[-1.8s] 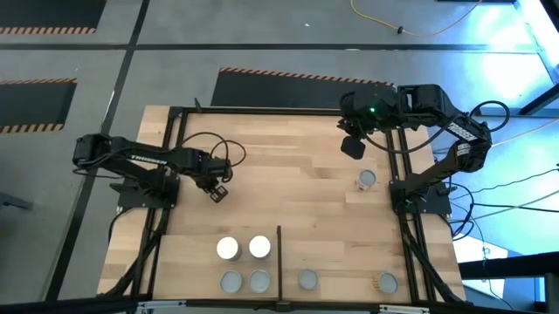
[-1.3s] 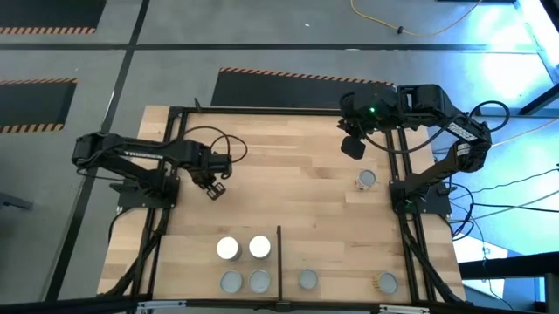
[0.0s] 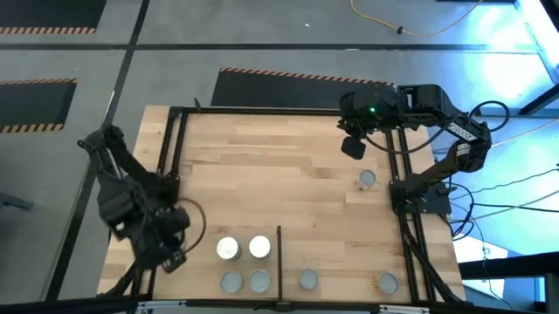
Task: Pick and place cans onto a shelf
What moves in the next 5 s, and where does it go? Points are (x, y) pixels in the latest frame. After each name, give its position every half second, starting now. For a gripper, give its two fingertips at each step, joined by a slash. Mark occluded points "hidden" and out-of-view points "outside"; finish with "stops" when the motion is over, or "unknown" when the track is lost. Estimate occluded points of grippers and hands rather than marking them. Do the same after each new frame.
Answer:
robot's left gripper: (178, 249)/(178, 249) (162, 282)/(162, 282) (184, 285)/(184, 285) (202, 290)/(202, 290) (205, 296)/(205, 296) (204, 293)/(204, 293) (204, 293)/(204, 293) (205, 292)/(204, 295) (205, 292)/(205, 295) (208, 292)/(208, 295) (206, 308)/(206, 311)

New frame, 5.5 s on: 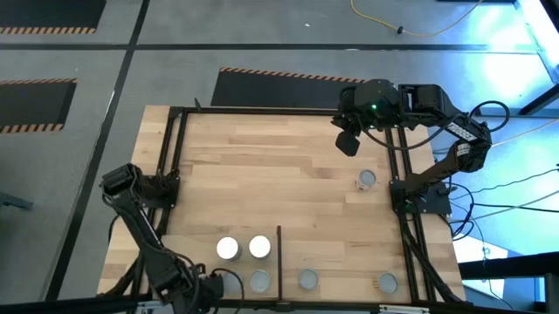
robot's left gripper: (208, 305)/(209, 308) (207, 304)/(207, 307) (206, 302)/(206, 305) (204, 308)/(205, 311) (193, 248)/(194, 251) (210, 193)/(211, 195) (199, 140)/(200, 143) (190, 133)/(191, 136) stops
robot's right gripper: (331, 123)/(332, 120) (331, 123)/(332, 120) (331, 123)/(332, 120) (331, 123)/(332, 120) (345, 137)/(346, 133) (344, 162)/(343, 158) (333, 191)/(332, 191) (319, 220)/(319, 218) (314, 240)/(314, 239) (308, 244)/(308, 242) (307, 244)/(307, 243)

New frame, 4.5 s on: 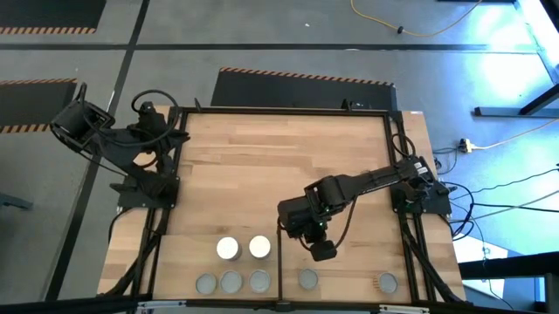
robot's right gripper: (308, 244)/(308, 242) (307, 244)/(307, 243) (307, 244)/(305, 238) (306, 260)/(304, 255) (308, 268)/(307, 263) (308, 272)/(308, 266) (308, 271)/(308, 266) (305, 269)/(305, 264) (304, 268)/(304, 267) (311, 265)/(311, 265) (327, 231)/(327, 230)

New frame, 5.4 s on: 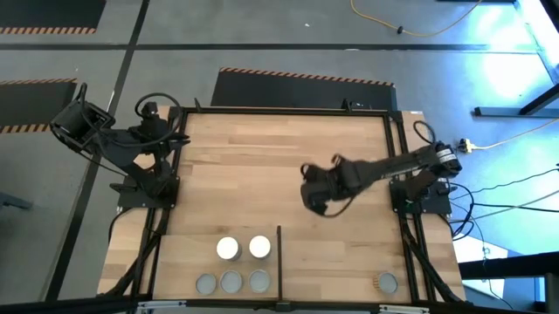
grey-lidded can: hidden hidden (283, 133) (274, 143) (258, 156) (255, 180) (261, 194) (264, 196) (264, 196) (260, 196) (258, 195)
robot's left gripper: (190, 138)/(191, 142) (199, 148)/(199, 151) (230, 153)/(228, 155) (253, 152)/(252, 154) (230, 154)/(229, 157) stops
robot's right gripper: (319, 185)/(320, 184) (300, 134)/(300, 133) (287, 125)/(287, 124) (280, 135)/(280, 134) (258, 146)/(258, 146) (255, 172)/(255, 171) (263, 190)/(263, 189) (262, 191)/(262, 190) (262, 191)/(262, 189) (255, 186)/(255, 184) (257, 189)/(257, 187)

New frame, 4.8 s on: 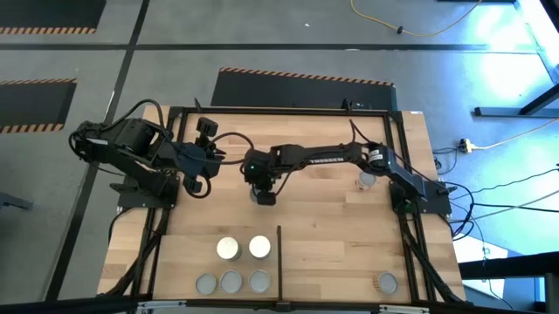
robot's left gripper: (226, 154)/(225, 157) (226, 154)/(225, 157) (214, 167)/(213, 169) (214, 164)/(212, 167) (231, 181)/(229, 183) (247, 191)/(245, 193) (249, 198)/(247, 199) (253, 197)/(251, 198) (252, 198)/(250, 199) (253, 197)/(251, 198) (253, 192)/(253, 192)
robot's right gripper: (256, 187)/(256, 186) (256, 190)/(256, 186) (260, 176)/(258, 170) (288, 155)/(287, 148) (327, 127)/(326, 119) (331, 129)/(331, 121) stops

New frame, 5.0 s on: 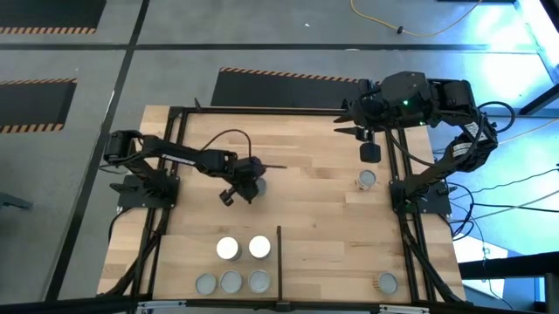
grey-lidded can: (258, 187) (252, 163) (222, 166) (199, 176) (189, 200) (182, 228) (175, 257) (172, 278) (174, 282) stops
robot's left gripper: (253, 192)/(253, 192) (253, 171)/(253, 172) (219, 176)/(219, 176) (199, 176)/(199, 176) (187, 207)/(187, 207) (179, 241)/(179, 241) (171, 266)/(171, 266) (172, 284)/(172, 284) (173, 292)/(173, 292) (173, 290)/(173, 292) (170, 300)/(169, 302)

